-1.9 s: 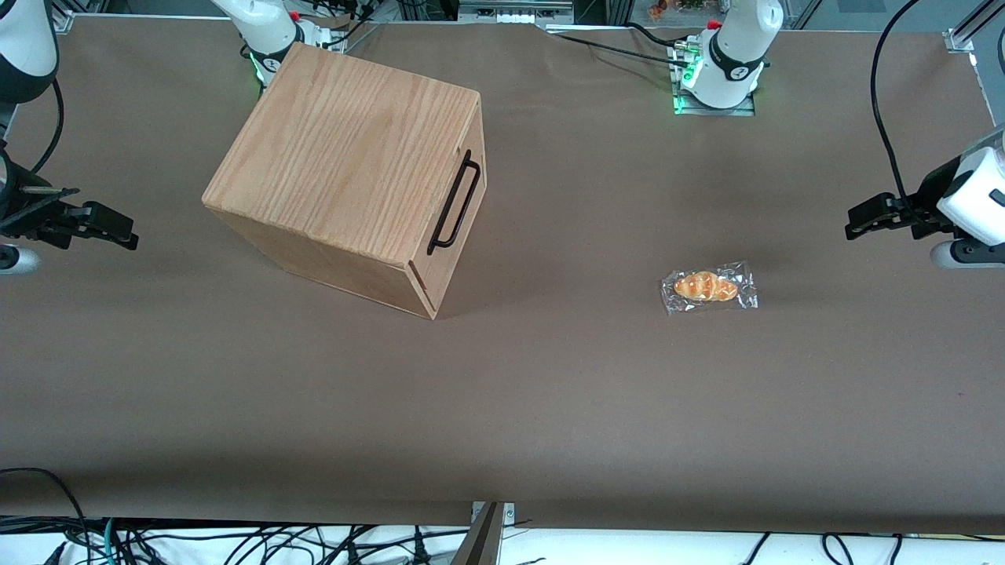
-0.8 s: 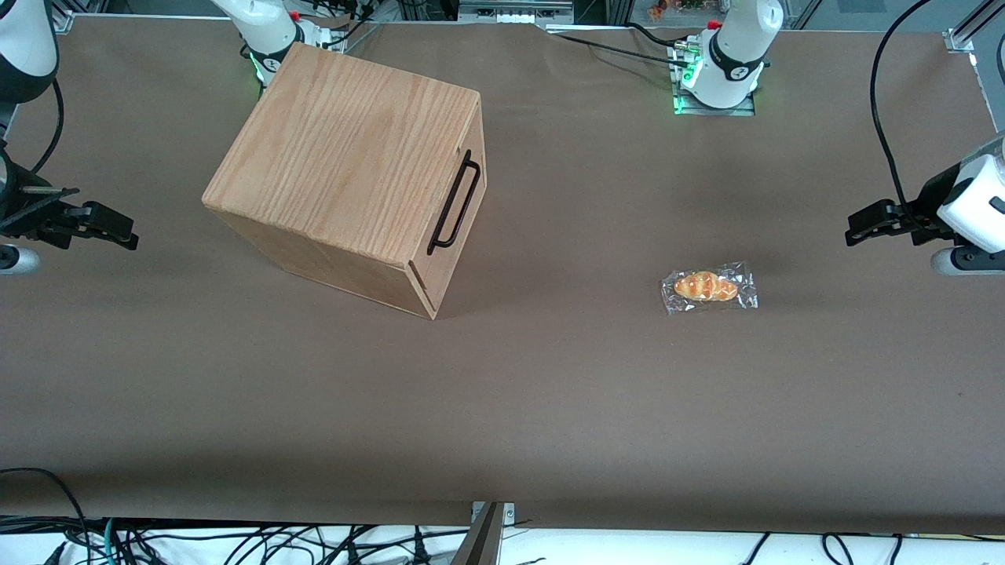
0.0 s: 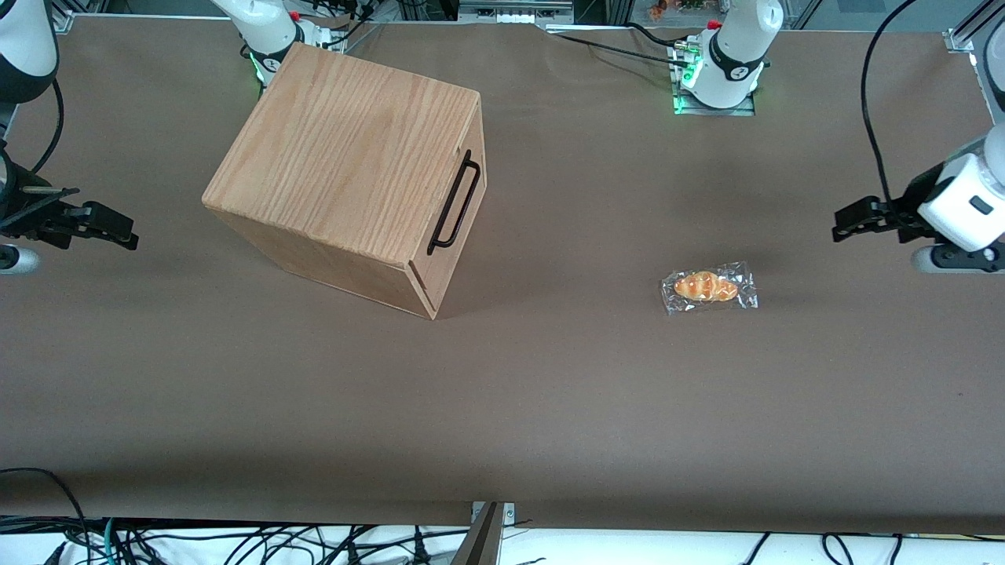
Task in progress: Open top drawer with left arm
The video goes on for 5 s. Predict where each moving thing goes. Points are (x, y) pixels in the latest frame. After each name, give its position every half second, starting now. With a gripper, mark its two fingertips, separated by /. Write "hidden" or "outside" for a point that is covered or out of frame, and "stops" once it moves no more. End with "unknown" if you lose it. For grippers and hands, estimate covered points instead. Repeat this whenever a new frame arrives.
gripper: (837, 235)/(899, 235) (737, 215)/(796, 221) (666, 192)/(725, 198) (596, 181)/(653, 184) (556, 188)/(610, 193) (511, 189)/(564, 194) (499, 192)/(550, 195) (475, 191)/(525, 194) (462, 195)/(511, 198) stops

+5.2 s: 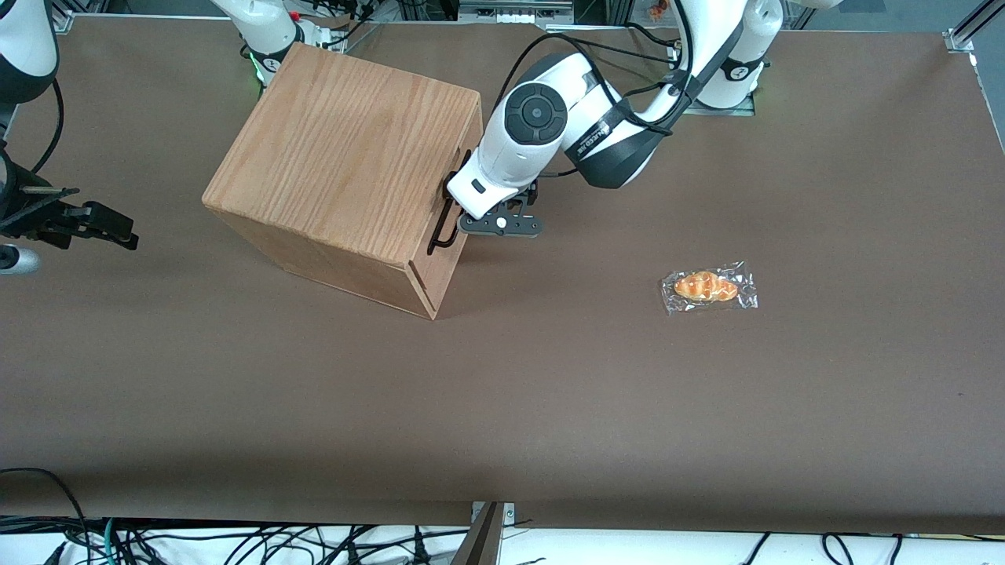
wooden top drawer with black handle: (372, 176) (376, 177) (379, 178) (385, 180) (398, 183) (411, 187) (422, 190) (433, 193) (437, 195) (437, 195) (446, 197)
gripper: (459, 200)/(507, 204) (459, 205)/(506, 208) (460, 209)/(507, 211) (468, 213)/(516, 215) (486, 220)/(534, 220) (497, 224)/(545, 223) (513, 237)/(561, 236) (517, 240)/(565, 238) (520, 240)/(569, 238) (521, 240)/(569, 238) (536, 245)/(585, 242)

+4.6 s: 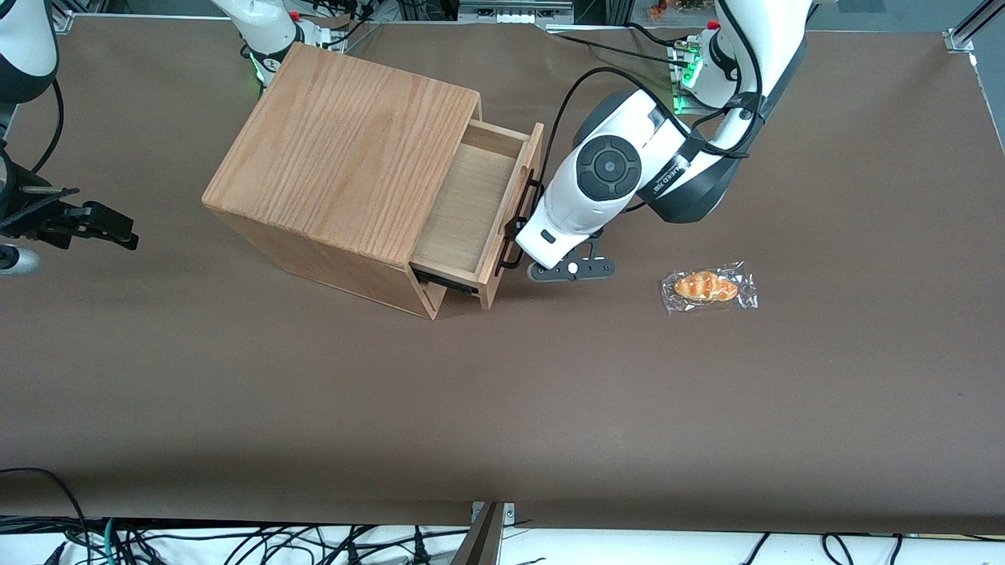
wooden top drawer with black handle: (437, 195) (447, 198) (457, 201) stops
gripper: (521, 240)/(570, 238) (538, 245)/(587, 243) (541, 246)/(590, 244) (547, 247)/(596, 244) (555, 233)/(606, 230) (619, 250)/(672, 240) (728, 272)/(784, 260) (757, 271)/(815, 260) (808, 267)/(870, 259) (862, 259)/(926, 255) (860, 264)/(922, 262)

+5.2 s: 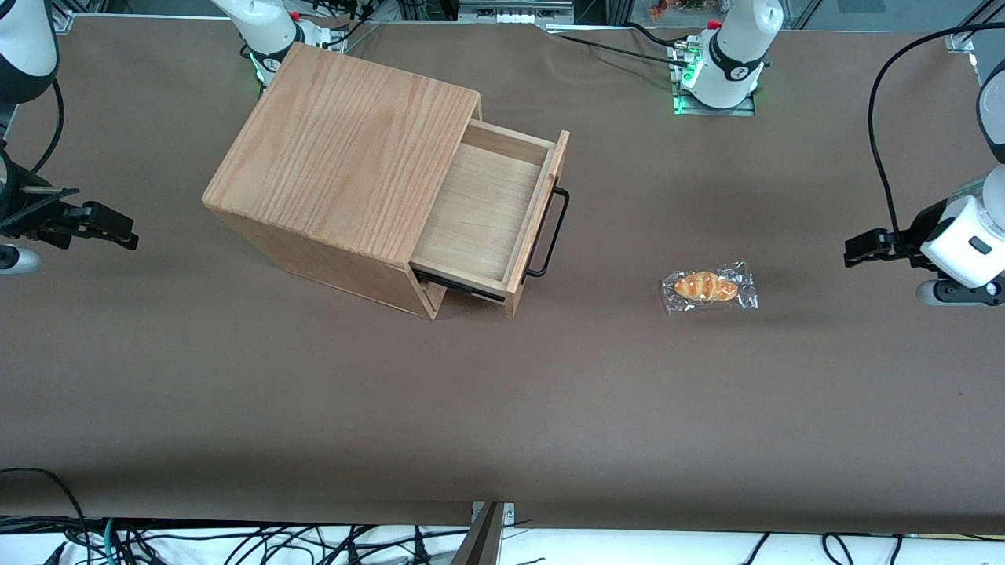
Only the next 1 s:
gripper: (849, 260)/(910, 259) (835, 242)/(894, 244) (834, 225)/(893, 228)

